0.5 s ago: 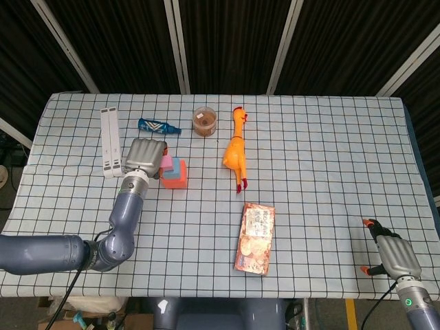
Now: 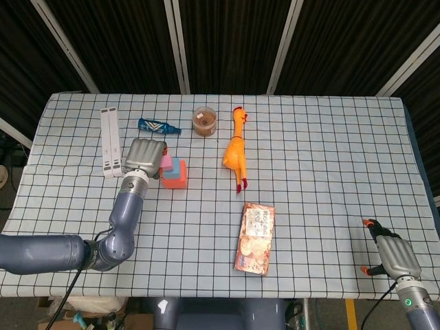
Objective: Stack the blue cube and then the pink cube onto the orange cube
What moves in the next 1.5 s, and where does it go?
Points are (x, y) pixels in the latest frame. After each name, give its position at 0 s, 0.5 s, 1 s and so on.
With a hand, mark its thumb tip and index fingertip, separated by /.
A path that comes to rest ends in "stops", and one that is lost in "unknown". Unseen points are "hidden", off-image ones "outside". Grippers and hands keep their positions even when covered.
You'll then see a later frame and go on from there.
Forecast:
left robot hand: (162, 169)/(166, 153) (163, 170)/(167, 150) (160, 168)/(164, 144) (134, 195)/(145, 151)

